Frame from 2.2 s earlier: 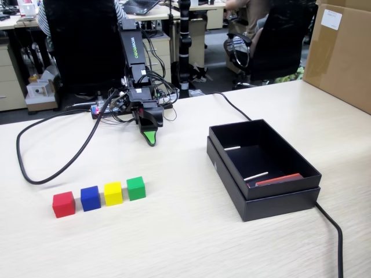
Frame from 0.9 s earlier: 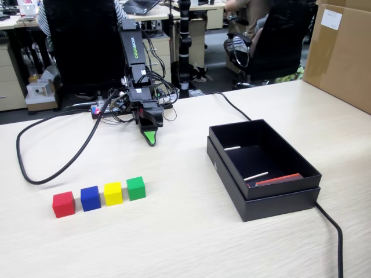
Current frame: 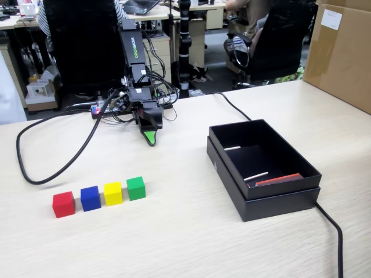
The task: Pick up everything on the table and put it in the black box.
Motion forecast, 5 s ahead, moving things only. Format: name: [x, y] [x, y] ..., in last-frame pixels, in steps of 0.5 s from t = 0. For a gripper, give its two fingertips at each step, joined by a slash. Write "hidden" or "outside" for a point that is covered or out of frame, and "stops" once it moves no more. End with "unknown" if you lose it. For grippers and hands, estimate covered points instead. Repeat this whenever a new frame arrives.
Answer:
red cube: [64, 204] [64, 204] [64, 204] [64, 204] [64, 204] [66, 195] [134, 141] [217, 117] [232, 126] [235, 135] [239, 143]
black robot gripper: [152, 145]/[159, 128] [137, 129]/[137, 130] [102, 150]/[96, 156] [66, 171]/[55, 182] [63, 191]/[53, 204] [68, 195]/[61, 208] [131, 142]/[134, 152] [211, 118]/[224, 124] [226, 128]/[240, 134] [189, 141]/[198, 149] [142, 154]/[145, 164]

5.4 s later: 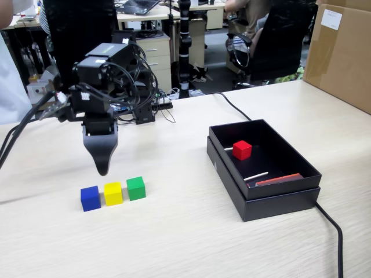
blue cube: [90, 199] [92, 184] [94, 169] [117, 147] [213, 109] [237, 130] [236, 146] [233, 152] [230, 157] stops
black robot gripper: [105, 165]/[103, 175] [101, 163]/[99, 174] [98, 160]/[94, 172] [116, 148]/[115, 159] [206, 112]/[219, 118] [232, 129]/[247, 136] [222, 140]/[240, 145] [169, 153]/[177, 162] [117, 166]/[114, 178] [108, 180]/[105, 193] [111, 194]/[108, 207]

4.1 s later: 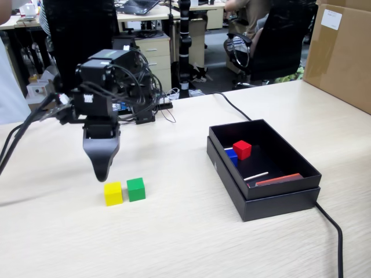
yellow cube: [113, 193] [112, 193] [126, 177] [194, 116] [239, 130] [242, 137] [243, 142] stops
green cube: [136, 189] [136, 189] [136, 189] [136, 189] [136, 189] [136, 189] [136, 189] [136, 189] [136, 189] [182, 146] [227, 128]
black robot gripper: [106, 169]/[101, 181] [109, 183]/[105, 196] [124, 178]/[124, 190] [188, 117]/[199, 125] [230, 128]/[244, 134] [217, 116]/[231, 115] [192, 110]/[205, 106] [156, 148]/[162, 156] [136, 186]/[136, 206] [178, 148]/[187, 157] [221, 130]/[235, 137]

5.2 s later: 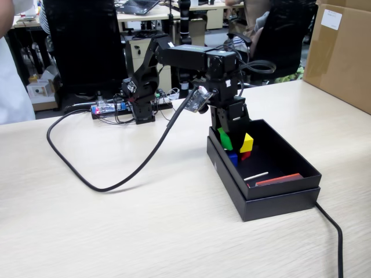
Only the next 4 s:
black robot gripper: [225, 141]/[238, 151] [198, 140]/[207, 144] [170, 138]/[177, 137] [149, 136]/[153, 127] [149, 142]/[154, 127] [148, 147]/[152, 130] stops

